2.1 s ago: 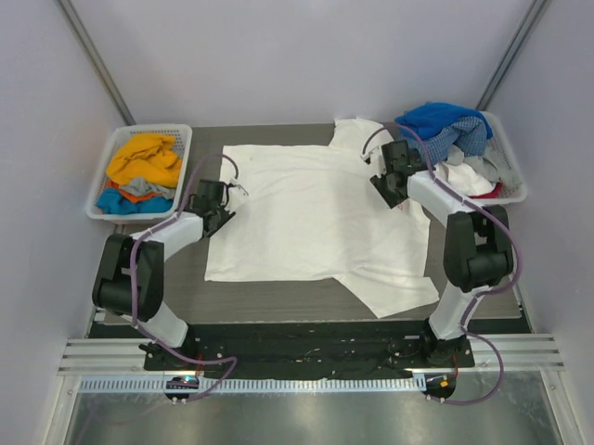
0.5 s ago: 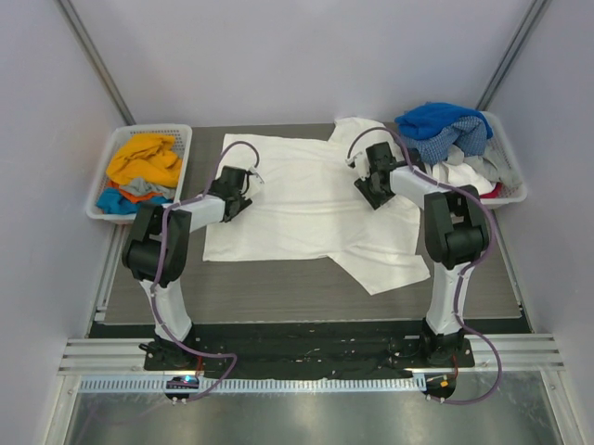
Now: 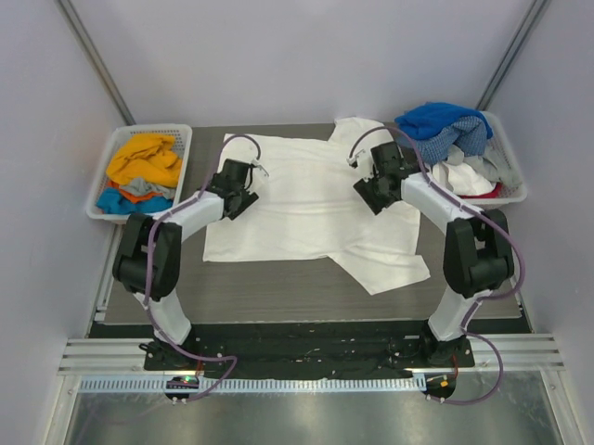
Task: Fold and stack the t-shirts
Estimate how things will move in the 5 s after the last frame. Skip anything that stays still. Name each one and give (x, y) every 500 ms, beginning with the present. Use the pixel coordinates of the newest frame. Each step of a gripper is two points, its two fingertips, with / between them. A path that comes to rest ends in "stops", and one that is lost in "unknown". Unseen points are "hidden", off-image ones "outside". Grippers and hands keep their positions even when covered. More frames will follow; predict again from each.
robot's left gripper: (213, 191)/(229, 208) (206, 213)/(222, 231) (204, 233)/(217, 252) (205, 235)/(217, 254) (205, 235)/(216, 254) (203, 236)/(214, 255) (203, 242)/(213, 261) (206, 252)/(213, 269) (209, 256)/(210, 256) stops
robot's right gripper: (374, 210)/(387, 199) (381, 250)/(392, 237) (379, 282)/(385, 268) (376, 299)/(380, 285) (372, 297)/(376, 284) (371, 287)/(371, 287) (367, 288)/(367, 288) (367, 288)/(367, 288) (368, 285)/(368, 285) (370, 281)/(370, 281) (368, 274)/(368, 274)

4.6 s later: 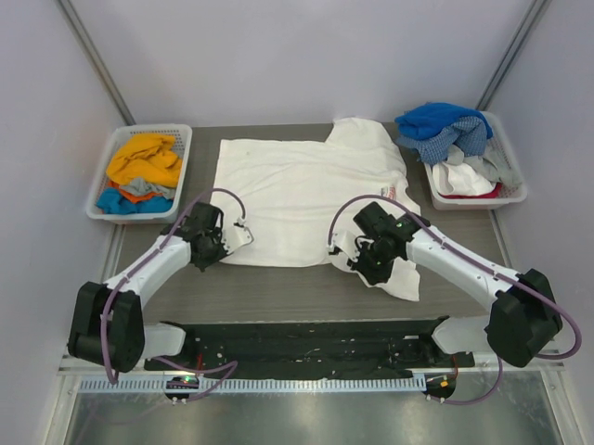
white t-shirt: (320, 205) (319, 205) (319, 201) (318, 195) (317, 192) (317, 190) stops
robot's left gripper: (207, 262)/(207, 262) (207, 252)/(207, 252) (206, 238)/(206, 238) (208, 225)/(208, 225) (208, 226)/(208, 226) (209, 229)/(209, 229) (213, 211)/(213, 211) (214, 209)/(214, 209) (214, 211)/(214, 211) (211, 200)/(215, 204) (194, 181)/(215, 201)
robot's right gripper: (370, 282)/(370, 282) (366, 267)/(366, 267) (369, 250)/(369, 250) (377, 224)/(377, 224) (371, 203)/(371, 203) (372, 187)/(372, 187) (373, 182)/(373, 182) (370, 179)/(370, 179) (368, 174)/(368, 174) (367, 178)/(371, 168) (381, 181)/(390, 169)

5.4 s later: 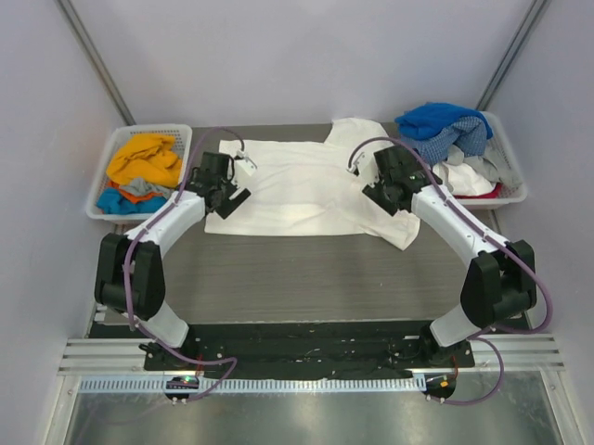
robot's left gripper: (202, 185)/(224, 206) (214, 207)/(233, 230) (215, 209)/(233, 231) (215, 207)/(234, 229) stops
robot's right gripper: (391, 205)/(401, 193) (398, 231)/(407, 218) (387, 222)/(395, 211) (374, 216)/(382, 206) (369, 221)/(376, 213) (367, 221)/(374, 213) (368, 221)/(373, 215) (371, 221)/(375, 216) (376, 217)/(376, 217) (389, 175)/(389, 175) (388, 167)/(388, 167)

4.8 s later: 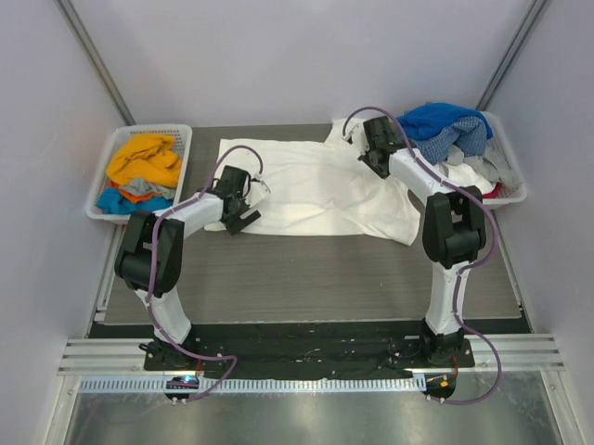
white t-shirt: (316, 185) (316, 184) (316, 184) (316, 184) (316, 184) (316, 184) (317, 184) (318, 186) (318, 194) (316, 204) (313, 215)
robot's left gripper: (215, 204)/(232, 227) (214, 203)/(232, 225) (214, 202)/(232, 225) (213, 202)/(232, 225) (211, 204)/(230, 226) (208, 201)/(227, 224) (216, 197)/(234, 219) (213, 197)/(231, 220) (206, 210)/(225, 233) (206, 222)/(225, 245) (202, 238)/(221, 261)
robot's right gripper: (388, 169)/(388, 169) (391, 163)/(391, 163) (391, 173)/(395, 168) (391, 187)/(405, 173) (395, 204)/(411, 190) (392, 215)/(408, 201) (392, 226)/(407, 212) (397, 233)/(410, 217) (400, 250)/(412, 232) (400, 263)/(411, 245) (399, 274)/(408, 255)

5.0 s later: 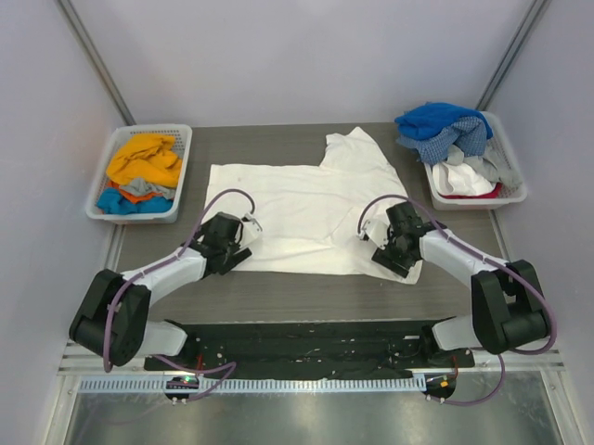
white t-shirt: (314, 213) (312, 227) (312, 232) stops
robot's left gripper: (203, 236)/(222, 259) (199, 249)/(218, 273) (195, 252)/(215, 277) (210, 206)/(230, 231) (211, 168)/(234, 189) (214, 174)/(236, 194) (212, 176)/(234, 196) (211, 180)/(232, 199) (210, 179)/(231, 200) (208, 178)/(228, 199) (205, 177)/(226, 197)
robot's right gripper: (399, 272)/(408, 253) (401, 288)/(409, 269) (400, 280)/(410, 260) (386, 210)/(403, 192) (381, 140)/(401, 131) (364, 143)/(380, 138) (356, 144)/(370, 141) (354, 147)/(365, 145) (354, 146)/(364, 144) (355, 151)/(364, 149) (362, 149)/(362, 149)

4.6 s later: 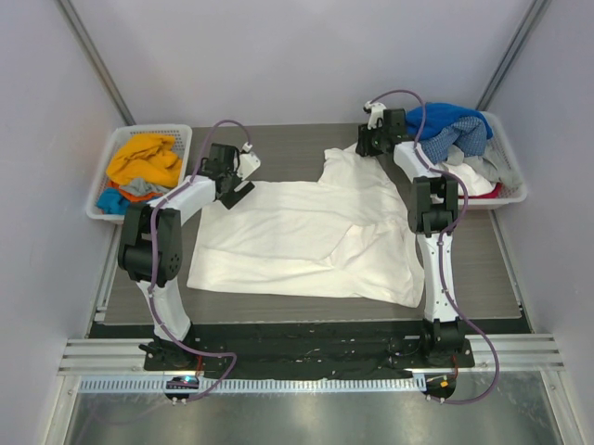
white t-shirt: (312, 234) (312, 234) (312, 234) (312, 234) (312, 235) (312, 235) (312, 235) (311, 233) (310, 235) (309, 243) (308, 252)
robot's left gripper: (208, 178)/(228, 199) (201, 172)/(222, 191) (202, 162)/(224, 179) (207, 171)/(227, 184) (213, 176)/(227, 185) (217, 187)/(225, 193) (223, 197)/(223, 197) (223, 179)/(223, 179) (221, 188)/(221, 188) (220, 192)/(220, 192) (217, 211)/(217, 211)
robot's right gripper: (356, 151)/(364, 148) (362, 150)/(362, 150) (366, 159)/(366, 159) (375, 159)/(375, 159) (379, 163)/(379, 163) (386, 159)/(386, 159) (394, 152)/(394, 152) (393, 151)/(393, 151) (399, 155)/(399, 155) (403, 179)/(403, 179) (407, 212)/(407, 212)

